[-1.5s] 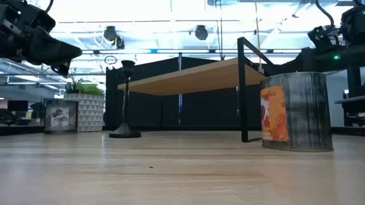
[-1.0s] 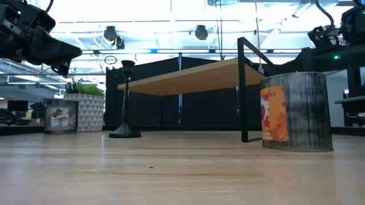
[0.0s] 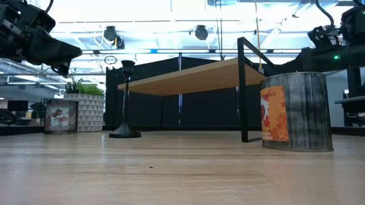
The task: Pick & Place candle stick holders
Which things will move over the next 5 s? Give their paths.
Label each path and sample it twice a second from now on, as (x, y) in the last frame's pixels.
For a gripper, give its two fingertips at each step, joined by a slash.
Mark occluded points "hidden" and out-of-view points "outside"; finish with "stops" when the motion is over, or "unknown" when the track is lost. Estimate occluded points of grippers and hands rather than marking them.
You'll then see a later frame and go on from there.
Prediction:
robot's left gripper: (81, 53)/(80, 51) (81, 53)/(80, 51) (81, 53)/(80, 51) (82, 7)/(80, 5) outside (127, 18)/(126, 15) (129, 26)/(128, 15) (97, 54)/(97, 38) (87, 63)/(93, 54) (76, 73)/(86, 67) (76, 75)/(88, 66)

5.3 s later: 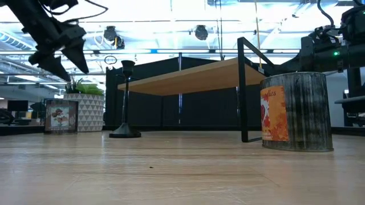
metal candle tin with pale picture label: (61, 117) (61, 117) (61, 117) (61, 117) (67, 114) (60, 114) (82, 81) (105, 48) (129, 21) (155, 15) (156, 12)
robot's left gripper: (72, 82)/(89, 74) (68, 98)/(85, 97) (67, 106)/(78, 112) (68, 112)/(71, 116) (70, 116)/(70, 116) (62, 111)/(62, 111) (65, 83)/(65, 83) (92, 24)/(92, 24) (138, 8)/(138, 8) (159, 2)/(159, 2) outside
robot's right gripper: (276, 72)/(276, 72) (276, 72)/(276, 72) (276, 72)/(276, 72) (276, 72)/(276, 72) (275, 68)/(275, 68) (275, 68)/(275, 68) (276, 54)/(276, 54) (274, 39)/(274, 39) (247, 6)/(247, 6) outside outside/(178, 10)

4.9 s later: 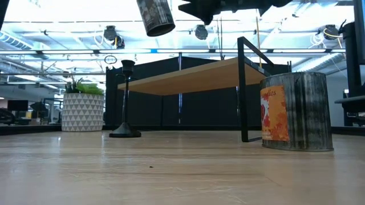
metal candle tin with pale picture label: (156, 13) (159, 10) (163, 6) (169, 10) (173, 11) (180, 18) (187, 24) (194, 32) (205, 43) (215, 54) (222, 59)
robot's left gripper: outside outside outside outside outside outside (171, 1)/outside (161, 9)/(163, 2) (160, 20)/(162, 14) stops
robot's right gripper: outside/(180, 7) (168, 0)/(169, 17) outside/(168, 12) outside/(166, 12) outside/(158, 21) (158, 1)/(160, 22) (159, 20)/(165, 37) (181, 38)/(192, 47) (210, 58)/(220, 67) (215, 65)/(227, 74) (226, 66)/(236, 74)

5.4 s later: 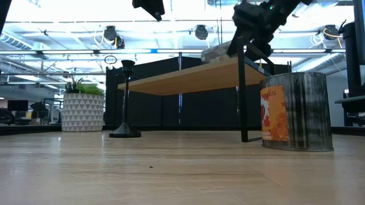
robot's left gripper: (161, 22)/(164, 17) (180, 46)/(184, 39) (188, 52)/(193, 43) (196, 55)/(201, 46) (200, 57)/(204, 47) (205, 62)/(208, 52) (205, 55)/(205, 55) (205, 57)/(206, 54) (208, 56)/(209, 48) (208, 52)/(208, 51) (213, 47)/(213, 43)
robot's right gripper: (228, 54)/(237, 67) (232, 46)/(240, 61) (230, 49)/(239, 64) (229, 52)/(238, 67) (226, 54)/(235, 70) (224, 53)/(234, 69) (224, 53)/(234, 69) (224, 52)/(233, 68) (219, 59)/(229, 74) (217, 58)/(228, 73) (212, 53)/(223, 70)

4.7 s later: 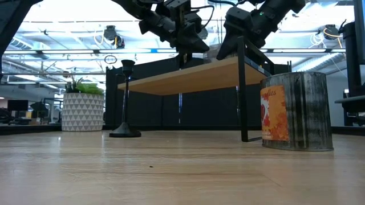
metal candle tin with pale picture label: (222, 57) (220, 56) (218, 54) (217, 53) (216, 51) (217, 50) (219, 50) (221, 50) (224, 50) (227, 51) (228, 52)
robot's left gripper: (208, 51)/(208, 50) (214, 45)/(214, 43) (212, 43)/(212, 43) (204, 47)/(204, 47) (205, 44)/(205, 44) (208, 40)/(208, 40) (210, 37)/(210, 36) (203, 41)/(204, 35) (181, 43)/(183, 35) (168, 58)/(171, 50) (151, 37)/(153, 26)
robot's right gripper: (217, 58)/(228, 73) (211, 52)/(222, 69) (211, 51)/(221, 68) (211, 51)/(222, 68) (208, 50)/(218, 66) (207, 49)/(217, 65) (206, 55)/(214, 69) (206, 57)/(216, 70) (209, 58)/(221, 67) (214, 62)/(229, 69) (209, 62)/(225, 73)

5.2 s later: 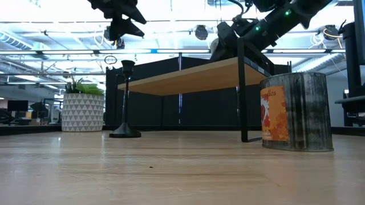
robot's left gripper: (144, 35)/(146, 24) (142, 34)/(143, 23) (142, 34)/(143, 23) (142, 34)/(143, 23) (142, 34)/(143, 22) (143, 32)/(145, 20) (146, 29)/(148, 16) stops
robot's right gripper: (210, 64)/(226, 74) (211, 55)/(227, 69) (213, 40)/(225, 57) (219, 24)/(229, 43) outside/(223, 23) (230, 6)/(241, 23) (255, 34)/(272, 42) (260, 58)/(278, 65) (267, 87)/(287, 90) (275, 98)/(296, 99) (282, 109)/(297, 108)

